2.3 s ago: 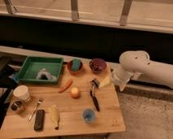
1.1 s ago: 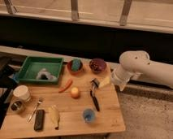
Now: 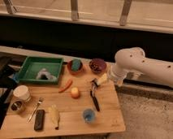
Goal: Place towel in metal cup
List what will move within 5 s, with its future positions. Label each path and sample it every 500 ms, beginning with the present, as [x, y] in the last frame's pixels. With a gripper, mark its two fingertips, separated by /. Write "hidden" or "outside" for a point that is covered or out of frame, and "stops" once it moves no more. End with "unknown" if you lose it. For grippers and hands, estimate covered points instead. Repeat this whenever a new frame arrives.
robot's right gripper: [100, 83]/[119, 84] [86, 74]/[104, 73] [71, 68]/[88, 65] [71, 68]/[88, 65] [64, 66]/[81, 61] [53, 64]/[69, 57] [42, 63]/[57, 56] [42, 63]/[57, 56] [37, 67]/[52, 60] [37, 72]/[52, 66] [37, 73]/[51, 68]

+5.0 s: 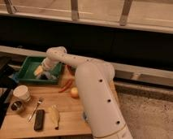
light grey towel: [46, 75] [46, 75] [44, 75] [42, 76] [39, 76] [35, 76] [35, 77] [31, 79] [23, 91] [16, 101] [17, 103]
robot's right gripper: [37, 73]/[51, 68] [36, 74]/[49, 70] [38, 75]/[43, 73] [41, 72]/[42, 71] [40, 68]/[40, 67] [34, 72]/[35, 72] [34, 74]/[35, 74] [30, 76]/[31, 75] [21, 89]/[21, 88] [12, 100]/[13, 99] [13, 101]/[14, 100]

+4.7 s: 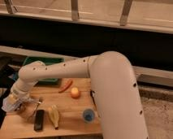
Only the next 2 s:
robot's right gripper: [12, 101]/[13, 100] [14, 100]/[15, 99] [7, 100]/[14, 96] outside/[15, 95] outside/[16, 94]

